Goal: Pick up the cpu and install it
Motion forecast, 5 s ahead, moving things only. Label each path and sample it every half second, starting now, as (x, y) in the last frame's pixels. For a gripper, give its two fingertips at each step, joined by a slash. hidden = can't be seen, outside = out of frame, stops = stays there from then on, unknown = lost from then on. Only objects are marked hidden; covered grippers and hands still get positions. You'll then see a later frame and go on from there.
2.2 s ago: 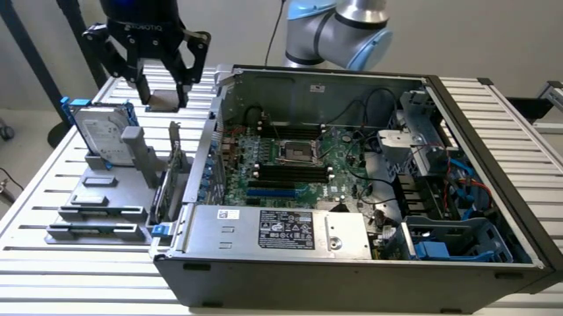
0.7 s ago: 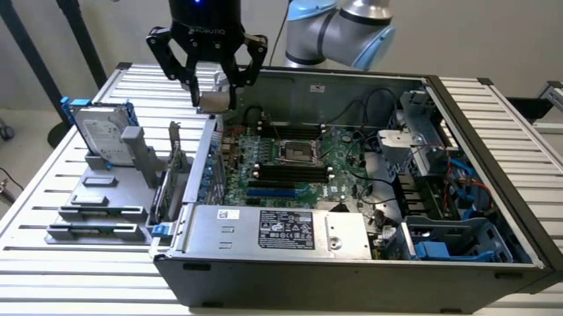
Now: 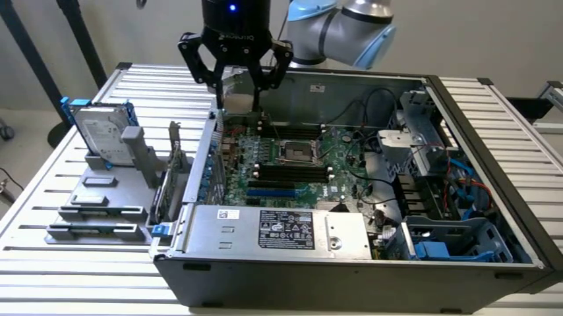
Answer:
square silver CPU chip: (238, 104) (252, 105) (266, 107) (277, 108) (288, 108) (296, 109) (301, 109) (304, 110) (305, 110) (304, 111) (304, 115)
gripper: (254, 108)/(224, 106) (268, 110)/(239, 108) (281, 111)/(252, 109) (292, 112)/(264, 110) (302, 112)/(275, 111) (309, 112)/(283, 111) (315, 112)/(290, 111) (316, 113)/(292, 112) (316, 114)/(292, 112) (315, 115)/(292, 114) (314, 119)/(291, 117)

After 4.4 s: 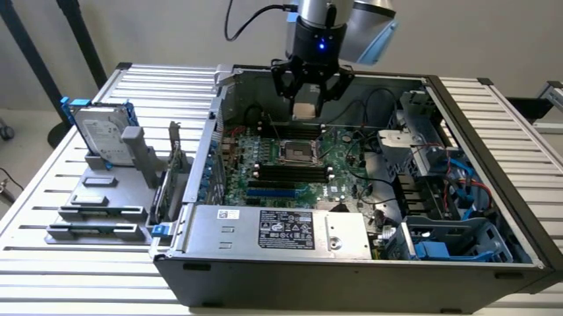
square silver CPU chip: (304, 111) (304, 114) (303, 118) (303, 120) (303, 120) (303, 120) (303, 120) (303, 122) stops
gripper: (315, 115)/(292, 113) (315, 118)/(292, 116) (314, 121)/(291, 120) (313, 123)/(291, 121) (313, 123)/(291, 121) (313, 123)/(291, 121) (313, 123)/(291, 121) (313, 124)/(291, 122) (313, 126)/(291, 122) stops

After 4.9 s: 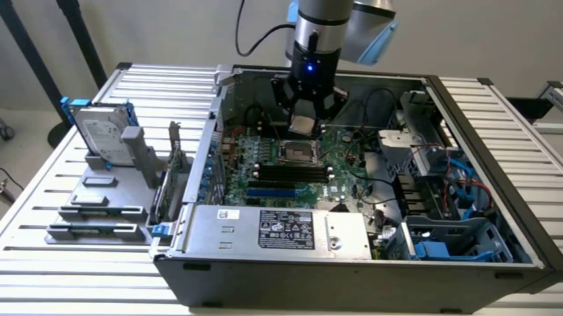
square silver CPU chip: (303, 126) (302, 127) (302, 129) (302, 131) (302, 133) (301, 135) stops
gripper: (313, 130)/(292, 124) (313, 132)/(292, 125) (312, 134)/(293, 126) (312, 137)/(293, 127) (311, 140)/(294, 129) (311, 142)/(295, 131) (310, 145)/(296, 133) stops

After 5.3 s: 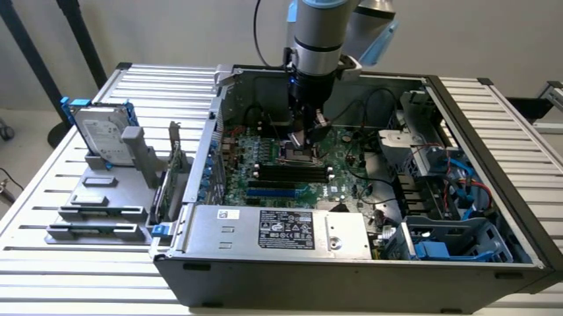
gripper: (307, 147)/(298, 132) (306, 147)/(299, 132) (306, 148)/(300, 133) (305, 149)/(301, 134) (304, 151)/(300, 136) (302, 152)/(300, 137) (300, 152)/(298, 137) (297, 153)/(296, 138) stops

